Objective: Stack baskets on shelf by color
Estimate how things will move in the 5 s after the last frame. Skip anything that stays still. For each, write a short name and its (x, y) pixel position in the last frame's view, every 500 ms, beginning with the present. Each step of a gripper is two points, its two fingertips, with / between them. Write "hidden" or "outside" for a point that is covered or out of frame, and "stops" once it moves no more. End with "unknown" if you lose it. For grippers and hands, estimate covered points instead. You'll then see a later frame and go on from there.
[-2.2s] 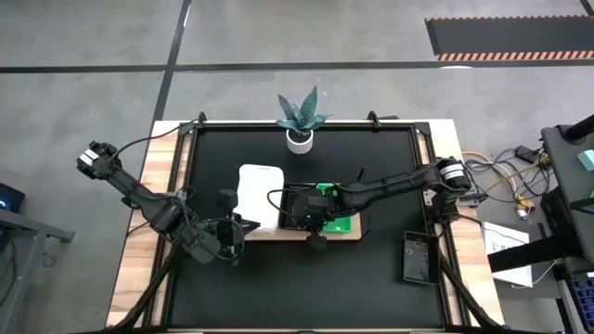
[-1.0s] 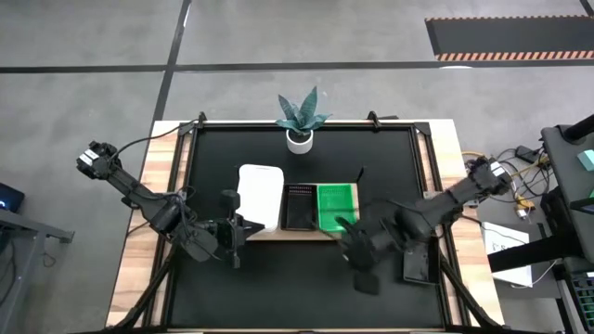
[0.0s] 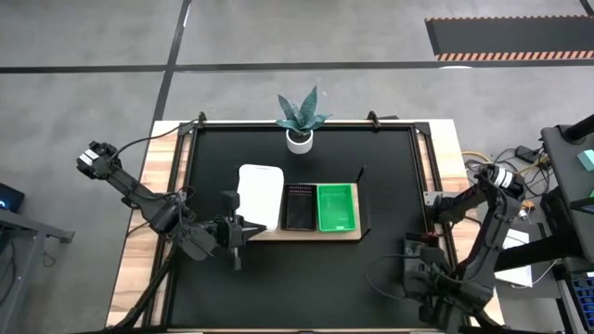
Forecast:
black plastic basket: (420, 258) (420, 258) (420, 254) (405, 271) (346, 278) (316, 212) (311, 201) (307, 192) stops
right gripper: (420, 263)/(408, 269) (415, 261)/(403, 268) (408, 261)/(405, 263) (394, 276)/(391, 278) (344, 278)/(343, 282) (319, 225)/(317, 229) (306, 214)/(305, 218) (296, 205)/(295, 209) (293, 206)/(292, 209) stops

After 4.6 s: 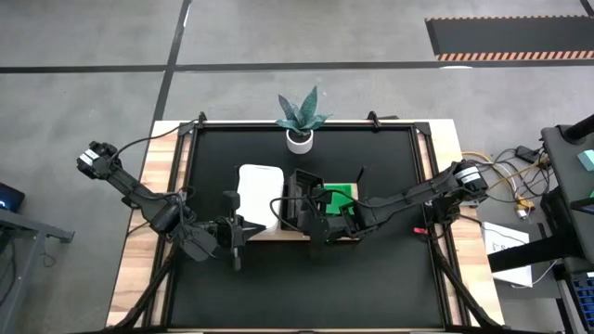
black plastic basket: (304, 193) (303, 196) (303, 196) (302, 200) (300, 205) stops
left gripper: (266, 226)/(266, 228) (266, 226)/(266, 228) (266, 226)/(266, 228) (266, 226)/(266, 228) (266, 226)/(266, 228) (253, 231)/(253, 233) (235, 217)/(235, 219) (223, 201)/(223, 203) (219, 197)/(219, 199) (225, 200)/(225, 202) (225, 202)/(225, 204)
right gripper: (292, 206)/(291, 210) (291, 209)/(291, 212) (291, 208)/(291, 212) (289, 209)/(290, 218) (287, 210)/(289, 223) (325, 224)/(328, 236) (365, 221)/(366, 230) (391, 204)/(391, 207) (398, 187)/(398, 190) (391, 185)/(391, 187) (390, 185)/(390, 188)

